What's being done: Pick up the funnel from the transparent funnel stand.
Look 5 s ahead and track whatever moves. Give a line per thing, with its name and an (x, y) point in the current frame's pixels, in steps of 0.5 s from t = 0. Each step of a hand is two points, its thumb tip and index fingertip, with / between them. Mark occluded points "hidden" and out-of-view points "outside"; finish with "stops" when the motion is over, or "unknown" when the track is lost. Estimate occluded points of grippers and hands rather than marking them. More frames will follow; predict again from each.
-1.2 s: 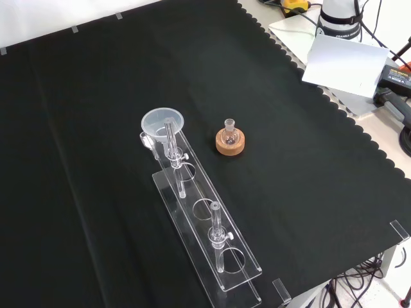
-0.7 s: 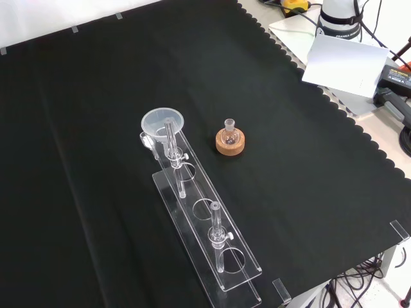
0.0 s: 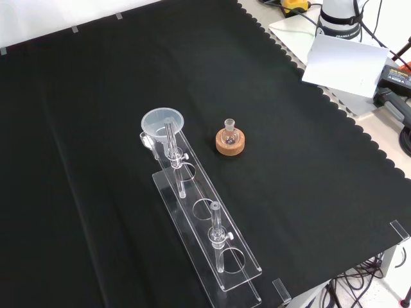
five-fingered robot hand: outside outside (177, 8)/(133, 1) (175, 55)/(127, 51) (185, 83)/(132, 82) (192, 102)/(134, 105) (193, 115)/(132, 120) (193, 122)/(133, 129) (192, 127)/(134, 135) (192, 128)/(134, 137) (191, 130)/(135, 139)

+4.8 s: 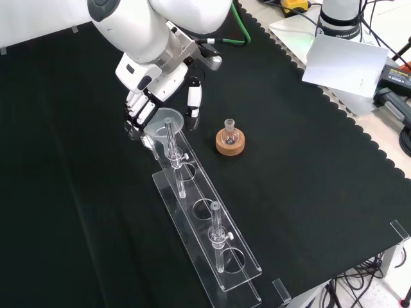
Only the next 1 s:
translucent plastic funnel: (163, 126) (164, 126) (164, 110)
five-fingered robot hand: (191, 130)/(134, 139) (191, 130)/(137, 139) (193, 118)/(135, 119)

